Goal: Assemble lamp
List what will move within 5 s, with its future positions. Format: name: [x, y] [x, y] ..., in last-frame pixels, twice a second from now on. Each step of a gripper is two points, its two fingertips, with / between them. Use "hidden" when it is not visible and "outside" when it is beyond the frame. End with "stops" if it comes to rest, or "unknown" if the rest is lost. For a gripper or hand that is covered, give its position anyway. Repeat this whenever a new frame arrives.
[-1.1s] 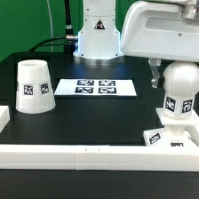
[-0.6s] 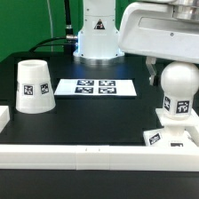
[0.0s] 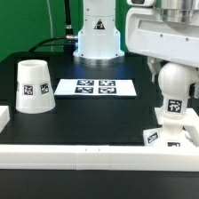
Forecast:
gripper: [161, 85]/[193, 94] [168, 85]/[190, 95] [169, 84]/[192, 96] [173, 61]/outside [165, 51]/outside [149, 47]/[187, 47] [110, 48]/[146, 47] [94, 48]/[129, 47] [62, 48]/[95, 45] [46, 49]/[80, 46] [33, 58]/[66, 55]

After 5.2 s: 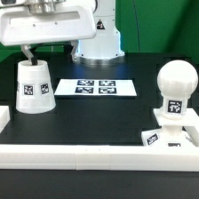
white lamp shade: [35, 87] [37, 87] [39, 86] [48, 84] [67, 77] [92, 66] [111, 53] [141, 31] [171, 45] [174, 69] [171, 83]
white lamp base: [171, 132] [171, 132] [171, 132] [171, 132] [171, 132] [171, 132] [171, 132] [171, 132] [171, 132] [168, 130] [166, 129]
gripper: [35, 63]/[67, 60] [38, 71]/[66, 70] [49, 71]/[56, 70] [52, 70]/[54, 70] [84, 60]/[86, 59] [110, 41]/[112, 40] [116, 36]/[119, 36] [156, 3]/[159, 2] [193, 10]/[197, 9] [190, 44]/[194, 44] [188, 61]/[191, 61]

